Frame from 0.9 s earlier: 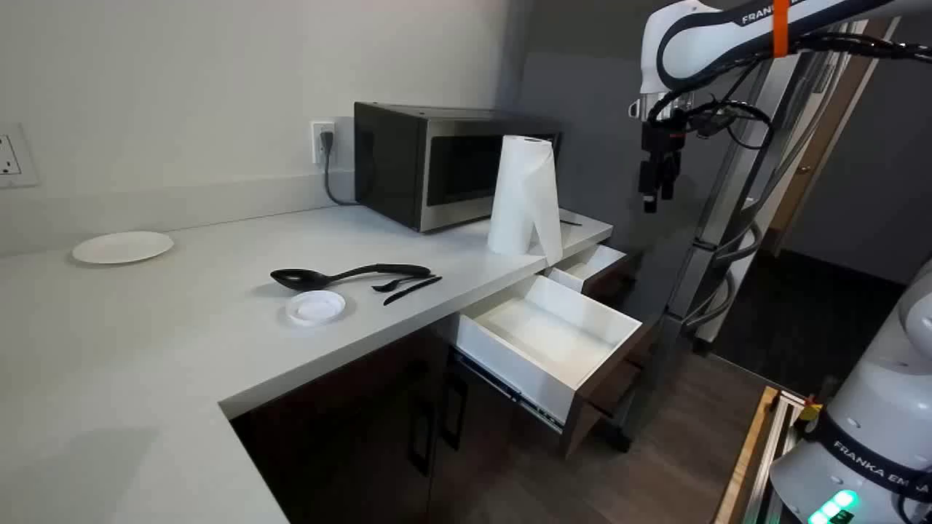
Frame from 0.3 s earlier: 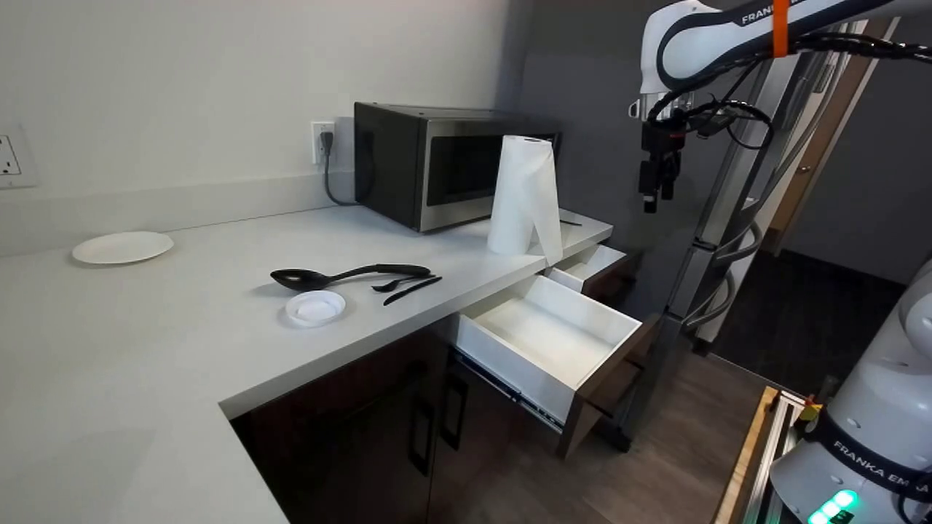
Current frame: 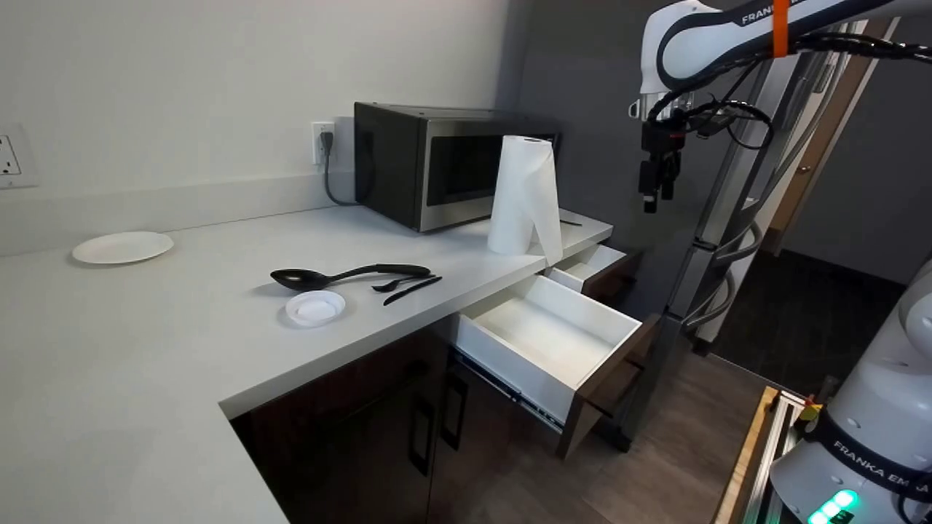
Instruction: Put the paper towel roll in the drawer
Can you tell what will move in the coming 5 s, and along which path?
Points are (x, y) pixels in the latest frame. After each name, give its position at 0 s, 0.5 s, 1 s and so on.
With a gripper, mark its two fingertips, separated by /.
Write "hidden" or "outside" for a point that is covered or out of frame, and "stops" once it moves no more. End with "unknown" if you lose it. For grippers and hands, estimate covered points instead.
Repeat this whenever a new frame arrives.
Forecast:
white paper towel roll: (521, 196) (521, 196) (521, 196) (521, 196) (521, 196) (521, 196) (521, 196) (525, 193) (537, 182) (595, 190) (626, 201)
gripper: (667, 199)/(652, 212) (662, 178)/(644, 189) (636, 116)/(615, 119) (622, 117)/(601, 118) (593, 121)/(567, 120) (569, 136)/(543, 136) (557, 141)/(535, 141) (547, 150)/(540, 150) (555, 130)/(552, 130) (609, 129)/(607, 129) (631, 136)/(629, 136)

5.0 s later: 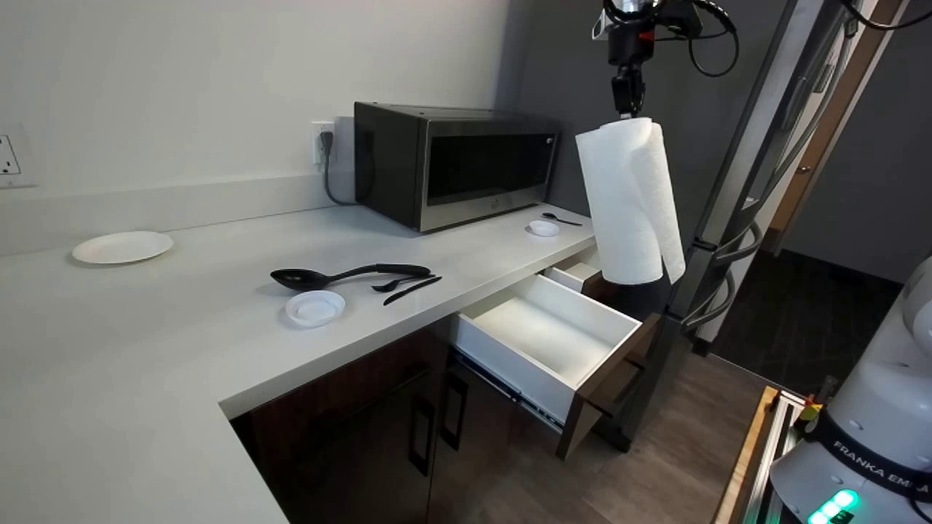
white paper towel roll: (626, 201) (630, 206) (615, 225) (607, 232) (594, 248) (578, 268) (571, 284) (574, 296) (578, 307) (581, 310) (562, 334)
gripper: (631, 136)/(629, 136) (633, 140)/(631, 141) (607, 163)/(606, 165) (603, 172)/(602, 175) (572, 190)/(571, 193) (566, 214)/(565, 218) (548, 229)/(547, 233) (542, 233)/(541, 237) (560, 260)/(559, 263) (574, 254)/(571, 270) (567, 223)/(557, 251)

